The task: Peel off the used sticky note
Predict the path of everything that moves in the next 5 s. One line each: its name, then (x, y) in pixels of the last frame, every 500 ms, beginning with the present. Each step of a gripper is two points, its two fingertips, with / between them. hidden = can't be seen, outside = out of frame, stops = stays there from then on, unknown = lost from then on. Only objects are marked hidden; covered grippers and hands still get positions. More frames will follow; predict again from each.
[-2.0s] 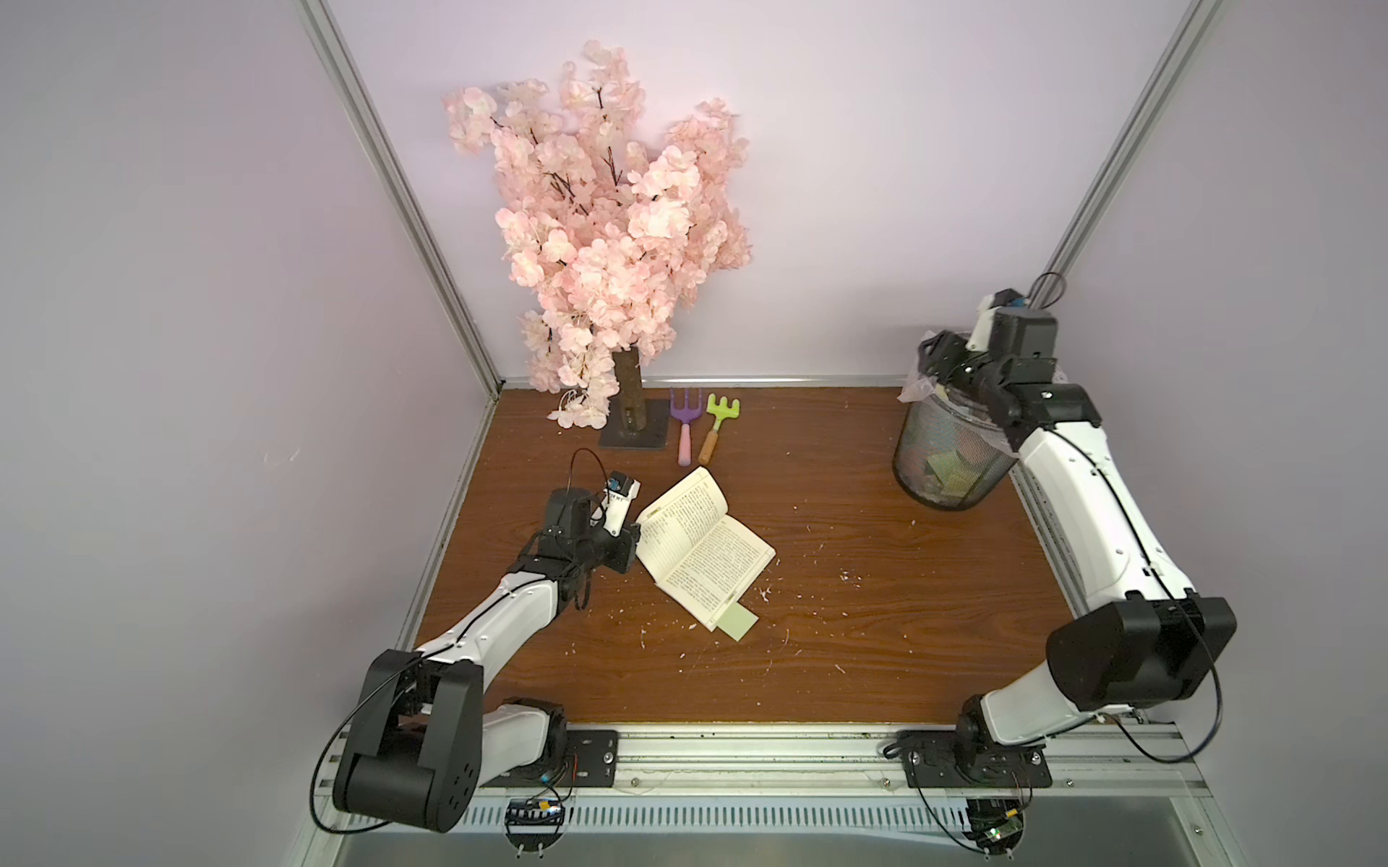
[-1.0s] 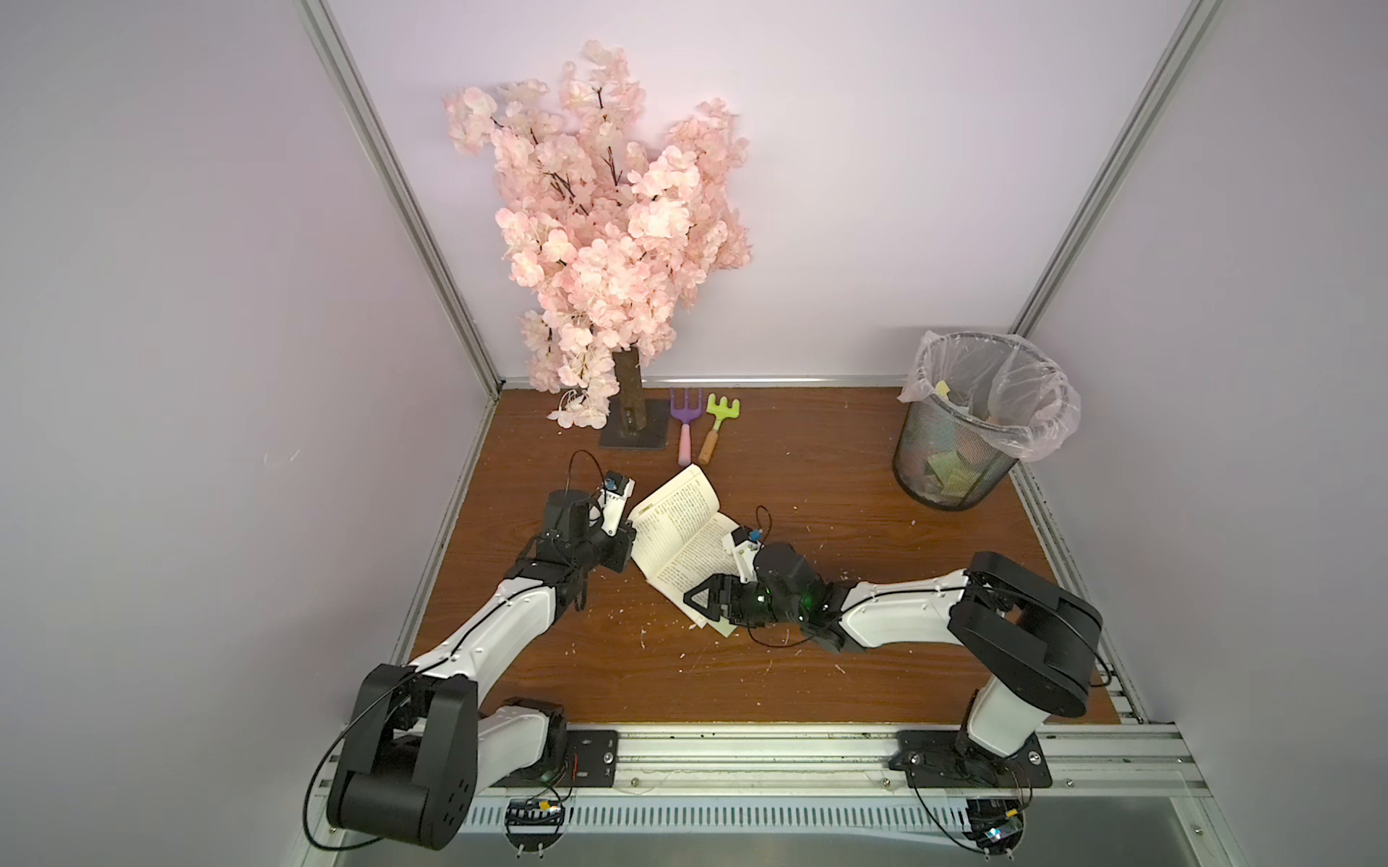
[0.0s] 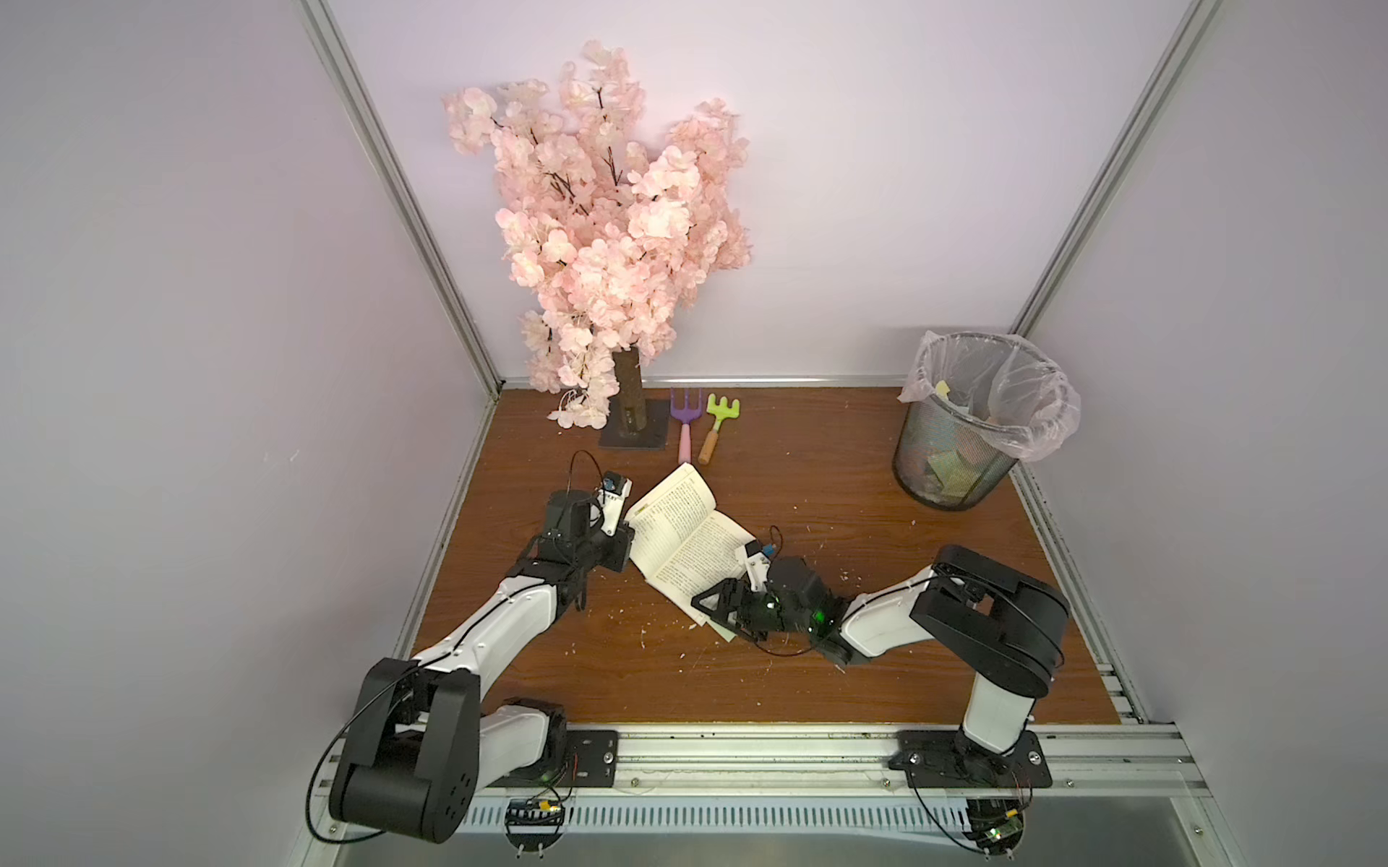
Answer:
left gripper: (635, 533)/(633, 525) (635, 533)/(633, 525) (635, 533)/(633, 525) (635, 533)/(633, 525) (641, 539)/(639, 530) (659, 548)/(655, 540) (674, 570)/(670, 561) (684, 587)/(678, 576) (687, 591)/(681, 580) (701, 609)/(698, 598) (710, 619)/(706, 606)
right gripper: (714, 622)/(692, 600) (709, 618)/(687, 596) (711, 611)/(690, 587) (714, 609)/(692, 585) (714, 586)/(688, 560) (717, 555)/(693, 531) (723, 550)/(706, 528) (726, 554)/(716, 532) stops

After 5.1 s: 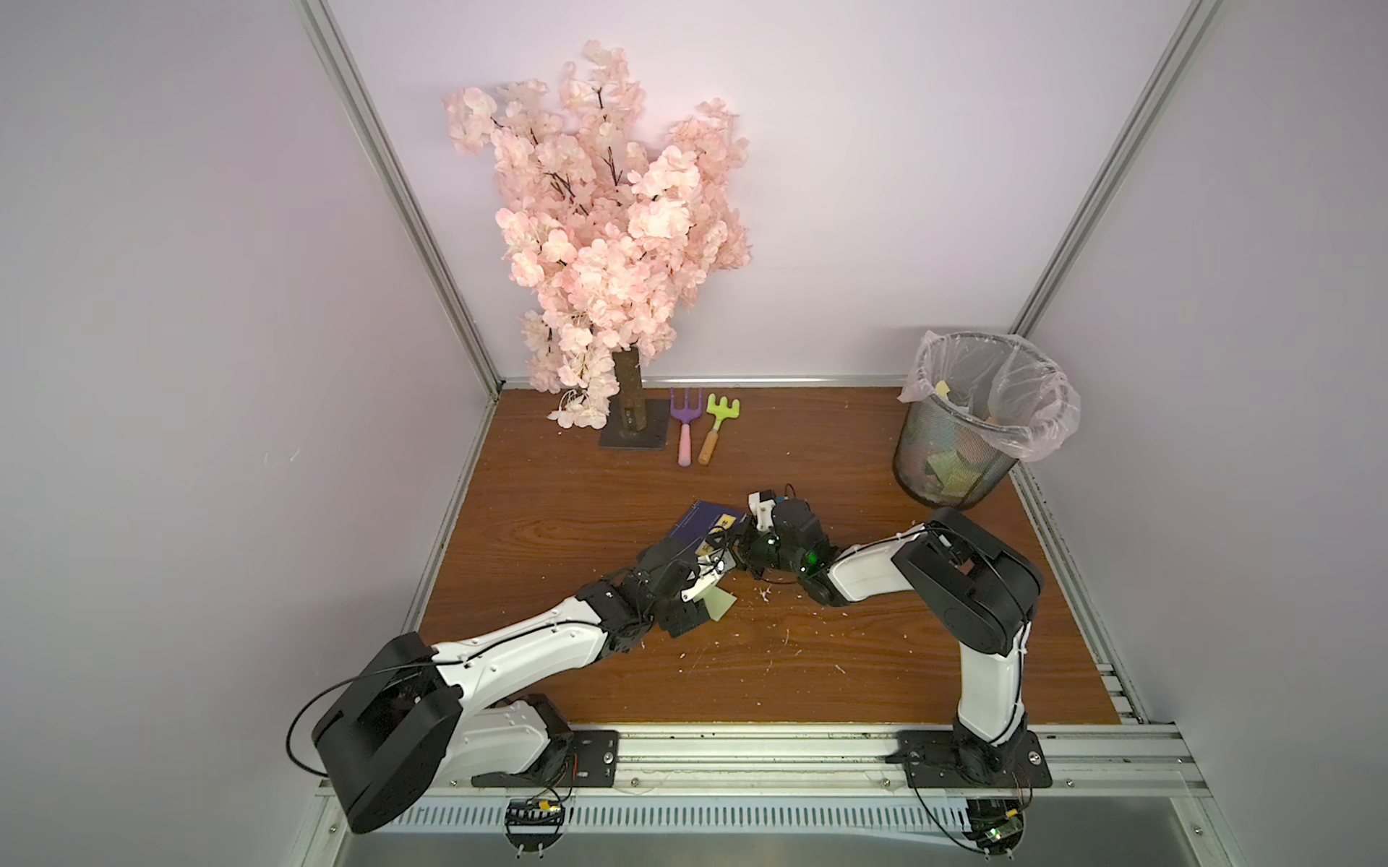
green sticky note: (716, 603) (716, 603) (716, 603) (733, 600) (731, 596) (725, 592) (718, 587) (713, 584) (710, 582) (722, 579) (744, 575)
left gripper: (711, 620)/(707, 607) (703, 607)/(701, 596) (701, 613)/(698, 603) (698, 581)/(692, 572) (692, 559)/(685, 551) (676, 552)/(671, 544) (659, 545)/(656, 538) stops
right gripper: (724, 555)/(714, 540) (724, 555)/(714, 540) (724, 555)/(714, 540) (733, 544)/(722, 527) (753, 544)/(740, 525) (738, 555)/(726, 535) (724, 566)/(712, 546) (731, 579)/(719, 561) (719, 593)/(711, 581) (721, 596)/(716, 587) (749, 592)/(743, 584)

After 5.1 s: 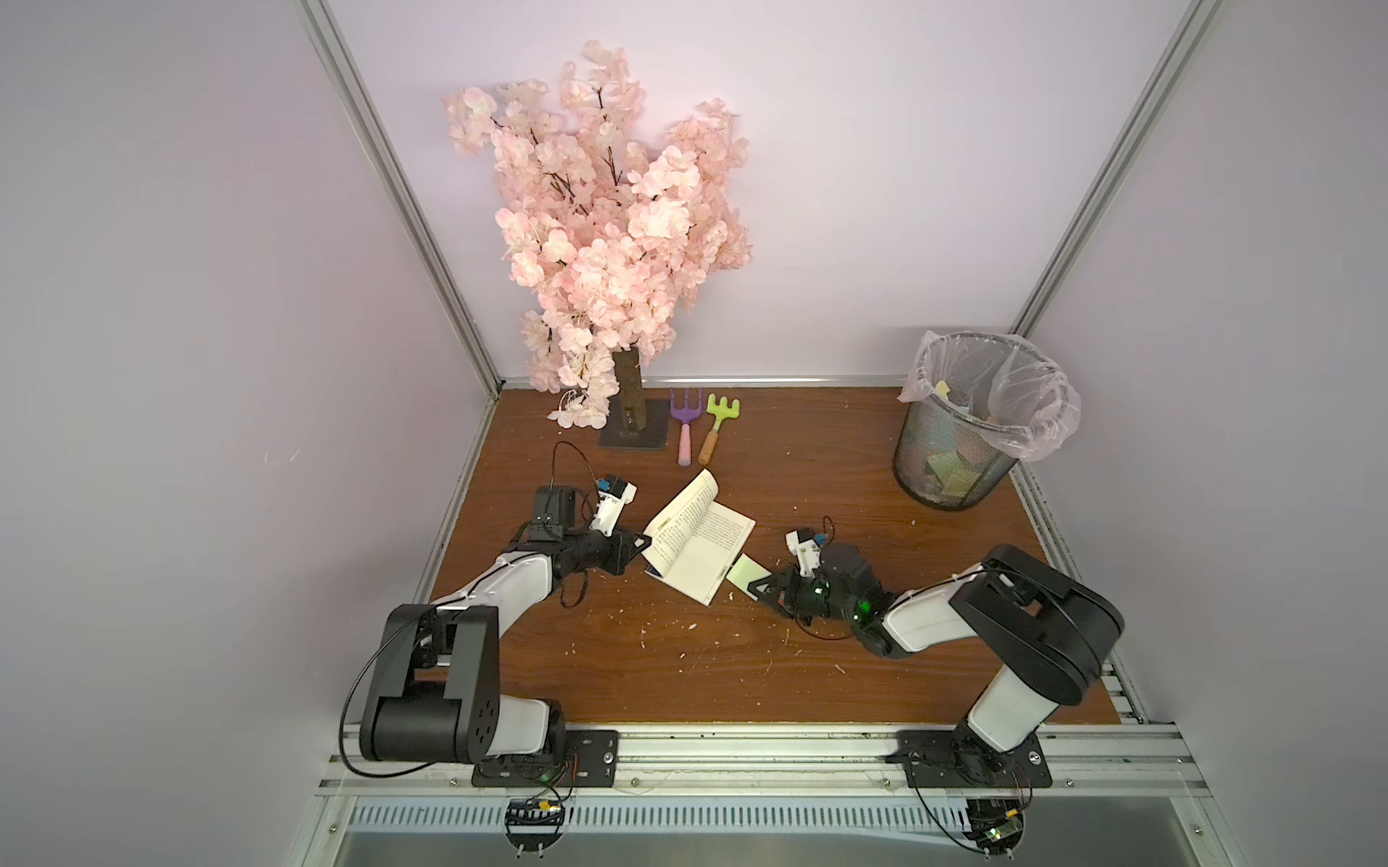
green sticky note: (748, 574) (802, 506) (872, 431) (991, 358) (964, 425) (948, 466) stops
left gripper: (653, 544)/(651, 538) (651, 566)/(658, 550) (616, 553)/(627, 527) (633, 570)/(642, 548) (644, 581)/(653, 562) (649, 579)/(667, 556) (638, 567)/(656, 528) (630, 564)/(644, 519) (622, 561)/(633, 516) (617, 554)/(623, 508) (611, 546)/(614, 500)
right gripper: (755, 592)/(748, 583) (807, 530)/(801, 520) (872, 460)/(865, 449) (978, 392)/(982, 377) (975, 365)/(985, 343) (945, 359)/(952, 333) (859, 515)/(855, 477) (843, 560)/(837, 517) (846, 570)/(839, 525) (859, 564)/(853, 519) (871, 558)/(867, 513)

